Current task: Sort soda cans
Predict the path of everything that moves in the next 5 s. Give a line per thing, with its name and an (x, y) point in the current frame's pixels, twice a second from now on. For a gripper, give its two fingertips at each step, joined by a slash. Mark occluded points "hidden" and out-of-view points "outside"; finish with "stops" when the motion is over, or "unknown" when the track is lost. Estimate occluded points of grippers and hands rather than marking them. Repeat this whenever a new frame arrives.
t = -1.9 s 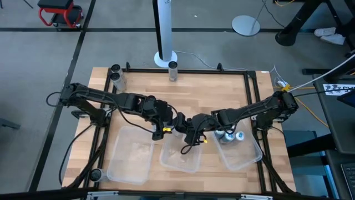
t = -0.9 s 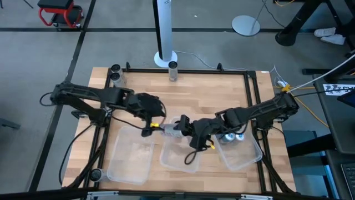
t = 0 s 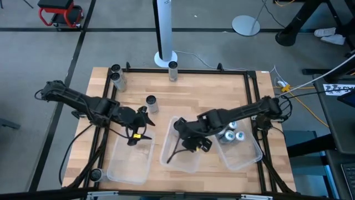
silver can with dark top: (153, 104) (153, 104) (153, 104) (153, 104) (153, 104) (153, 104) (153, 104) (154, 105) (157, 104) (161, 104) (164, 120)
robot's left gripper: (155, 126)/(152, 138) (156, 127)/(152, 139) (156, 127)/(153, 139) (157, 118)/(156, 130) (149, 83)/(154, 93) (150, 84)/(155, 94) (149, 91)/(154, 101) (151, 95)/(156, 105) (153, 99)/(155, 106) (158, 98)/(160, 106) (162, 106)/(162, 117)
robot's right gripper: (189, 144)/(181, 137) (192, 148)/(184, 141) (196, 150)/(184, 141) (200, 148)/(187, 138) (201, 146)/(189, 136) (205, 154)/(193, 146) (212, 167)/(203, 160) (212, 166)/(204, 160) stops

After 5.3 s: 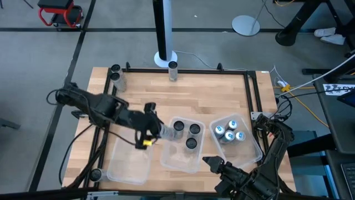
silver can with dark top: (166, 132) (172, 140) (176, 140) hidden (177, 139) stops
robot's left gripper: (164, 123)/(162, 134) (174, 135)/(172, 145) (177, 135)/(175, 145) (179, 133)/(178, 144) (175, 129)/(172, 142) (156, 124)/(155, 138) (150, 122)/(150, 135) (152, 122)/(151, 135) (153, 122)/(152, 136) (154, 118)/(155, 131) (157, 84)/(162, 95)
robot's right gripper: (211, 164)/(203, 159) (211, 164)/(203, 158) (211, 163)/(203, 158) (210, 163)/(203, 158) (209, 159)/(200, 152) (217, 167)/(210, 153) (229, 157)/(223, 143) (227, 160)/(221, 146) (216, 153)/(212, 138) (222, 144)/(218, 129) (215, 117)/(211, 105)

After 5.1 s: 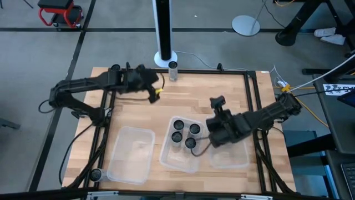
silver can with dark top: (173, 72) (173, 72) (173, 72) (173, 72) (173, 72) (173, 72) (173, 72) (169, 75) (163, 81) (157, 87) (149, 102)
robot's left gripper: (157, 78)/(162, 89) (151, 56)/(159, 64) (169, 56)/(175, 63) (173, 55)/(180, 62) (171, 59)/(177, 66) (171, 62)/(177, 69) (171, 62)/(176, 70) (172, 63)/(176, 70) (172, 59)/(176, 66) (158, 66)/(162, 75) (146, 91)/(148, 100)
robot's right gripper: (214, 111)/(211, 100) (217, 85)/(213, 75) (222, 77)/(217, 67) (222, 77)/(217, 67) (222, 78)/(217, 67) (223, 76)/(217, 65) (223, 75)/(217, 65) (223, 75)/(217, 65) (223, 75)/(217, 65) (223, 77)/(217, 67) (222, 80)/(216, 69)

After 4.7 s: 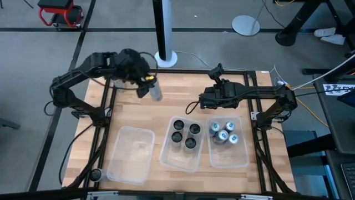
silver can with dark top: (154, 89) (145, 111) (139, 128) (140, 136) (143, 138) (148, 127) (149, 123) stops
clear plastic bin: (131, 155) (131, 155) (131, 155) (131, 155) (131, 154) (139, 142) (139, 137) stops
robot's left gripper: (151, 76)/(154, 84) (143, 100)/(144, 109) (137, 118)/(137, 128) (138, 128)/(139, 137) (142, 130)/(145, 139) (148, 119)/(151, 127) (148, 115)/(152, 126) (138, 94)/(145, 104) (122, 69)/(133, 76) (111, 65)/(122, 69) (110, 70)/(121, 75)
robot's right gripper: (223, 78)/(216, 68) (222, 80)/(216, 69) (222, 80)/(216, 69) (221, 81)/(215, 70) (219, 90)/(213, 80) (219, 91)/(213, 81) (219, 91)/(213, 81) (217, 91)/(212, 81) (218, 94)/(213, 84) (213, 101)/(208, 91) (212, 102)/(206, 93)

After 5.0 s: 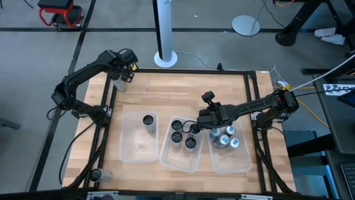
silver can with dark top: (118, 82) (119, 83) (119, 83) (119, 83) (119, 83) (119, 83) (120, 83) (122, 83) (124, 83) stops
robot's left gripper: (110, 70)/(121, 75) (111, 74)/(122, 78) (111, 75)/(121, 80) (112, 76)/(121, 81) (112, 76)/(122, 82) (112, 75)/(122, 80) (114, 77)/(124, 82) (116, 78)/(126, 83) (120, 77)/(129, 82) (120, 78)/(130, 83) (123, 81)/(131, 86)

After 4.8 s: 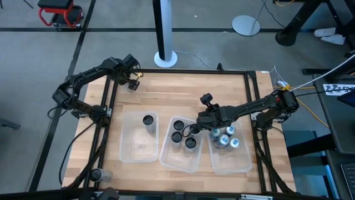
silver can with dark top: (127, 84) (126, 82) (127, 82) (128, 81) (128, 81) (127, 81) (128, 82) (135, 87) (133, 112) (133, 120) (135, 124)
robot's left gripper: (122, 82)/(131, 87) (124, 81)/(130, 84) (122, 80)/(131, 85) (122, 75)/(132, 81) (124, 76)/(134, 81) (126, 76)/(133, 81) (125, 75)/(131, 80) (128, 79)/(133, 85) (129, 103)/(131, 111) (128, 112)/(131, 120) (131, 116)/(135, 125)

